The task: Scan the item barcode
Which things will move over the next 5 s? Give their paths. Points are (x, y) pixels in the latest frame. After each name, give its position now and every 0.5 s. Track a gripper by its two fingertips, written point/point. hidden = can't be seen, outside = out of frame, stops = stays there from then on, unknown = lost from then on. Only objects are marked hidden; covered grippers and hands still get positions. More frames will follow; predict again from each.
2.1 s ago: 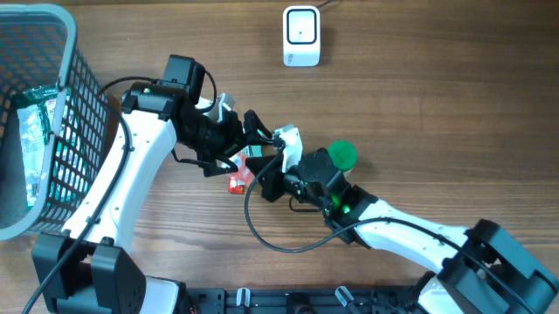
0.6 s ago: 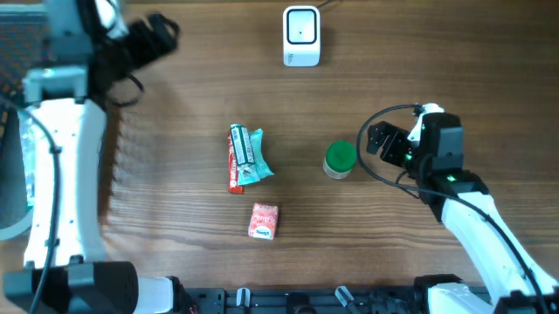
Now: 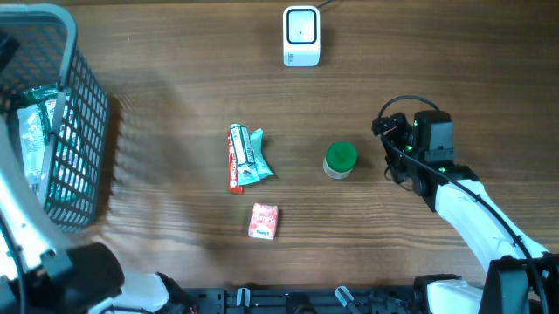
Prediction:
large green and white pouch: (49, 147) (49, 147) (49, 147) (49, 147) (49, 147) (47, 145) (9, 117) (125, 98) (187, 140) (192, 158) (188, 166)
robot's left gripper: outside outside/(8, 107) (37, 160)/(69, 132) (44, 152)/(80, 128) (50, 153)/(80, 133) (59, 142)/(60, 142) outside (138, 90)/(138, 90) (194, 146)/(195, 146) (183, 162)/(214, 145) (185, 162)/(220, 142)
robot's right gripper: (376, 122)/(389, 156) (387, 119)/(379, 158) stops

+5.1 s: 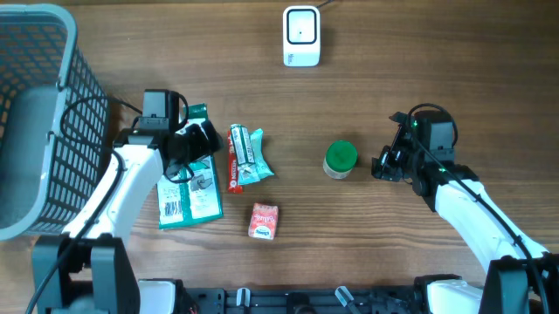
robot's left gripper: (185, 159)/(220, 140) (175, 129)/(211, 109) (170, 129)/(206, 109) stops
robot's right gripper: (390, 120)/(375, 158) (390, 120)/(375, 158) (390, 120)/(375, 158) (390, 120)/(375, 158) (390, 120)/(375, 158) (390, 120)/(375, 158) (390, 120)/(375, 158) (390, 120)/(375, 158) (410, 144)/(405, 183) (419, 100)/(459, 127) (390, 102)/(437, 118)

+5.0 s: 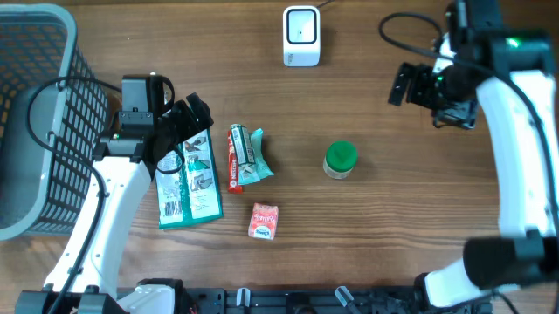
jar with green lid: (340, 160) (340, 160) (340, 160) (338, 159) (332, 158) (326, 156) (327, 156) (328, 157) (328, 157) (331, 158) (334, 158)
robot's right gripper: (390, 102)/(437, 118) (337, 111)/(379, 117) (321, 138)/(361, 137) (318, 161)/(358, 159) (324, 160)/(353, 162) (305, 149)/(343, 160) (310, 153)/(344, 155) (309, 153)/(344, 153) (311, 158)/(344, 158) (317, 158)/(345, 158) (319, 159)/(349, 159)

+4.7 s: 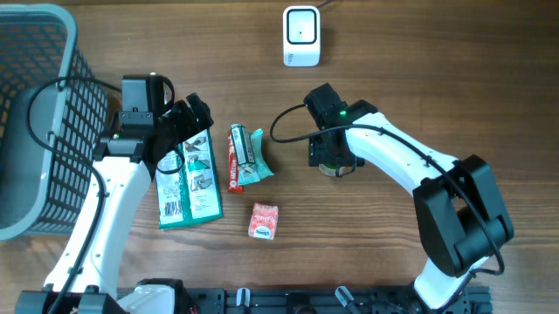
jar with green lid: (332, 158) (335, 159) (336, 160) (336, 163) (325, 168) (305, 173) (299, 173) (300, 169) (302, 164) (312, 145) (320, 76)
robot's right gripper: (319, 159)/(347, 159) (321, 163)/(350, 163) (321, 162)/(350, 163) (324, 162)/(349, 164) (306, 155)/(330, 162) (289, 166)/(310, 184) (281, 167)/(300, 188) (280, 167)/(300, 188) (288, 155)/(308, 172) (298, 138)/(321, 146) (302, 80)/(330, 81)

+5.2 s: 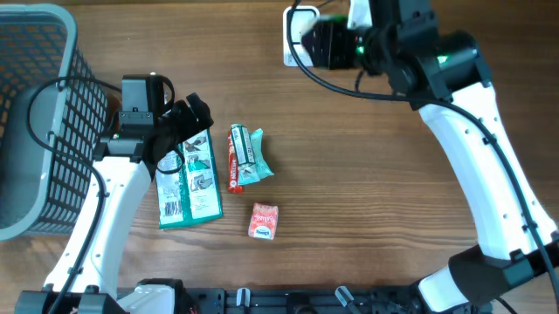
jar with green lid: (323, 33) (297, 12) (297, 9) (300, 9) (300, 9) hidden (434, 104) (443, 144) (447, 158) stops
robot's right gripper: (307, 41)/(337, 40) (283, 21)/(309, 17) outside (291, 13)/(315, 10) (291, 11)/(315, 8) outside (417, 88)/(447, 96) (430, 147)/(454, 160) (426, 150)/(462, 172) (439, 97)/(460, 108) (305, 126)/(325, 124)

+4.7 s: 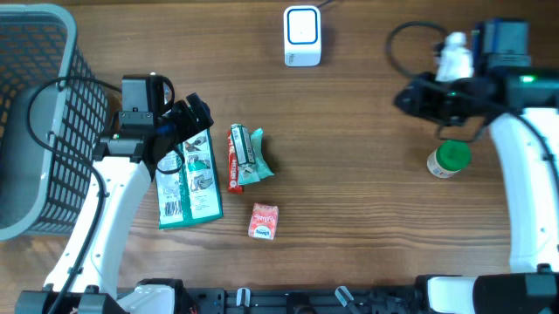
slim green and white pack: (242, 147) (242, 147) (242, 147) (240, 142) (281, 145) (302, 153) (315, 161) (321, 164) (322, 164) (322, 163) (322, 157)
robot's right gripper: (389, 102)/(406, 107) (261, 146)/(282, 140) (230, 160)/(251, 151) (237, 154)/(246, 150) (290, 151)/(300, 147) (316, 171)/(328, 167) (305, 167)/(331, 160) (320, 147)/(338, 144) (323, 160)/(325, 160) (316, 163)/(316, 163) (309, 176)/(310, 176)

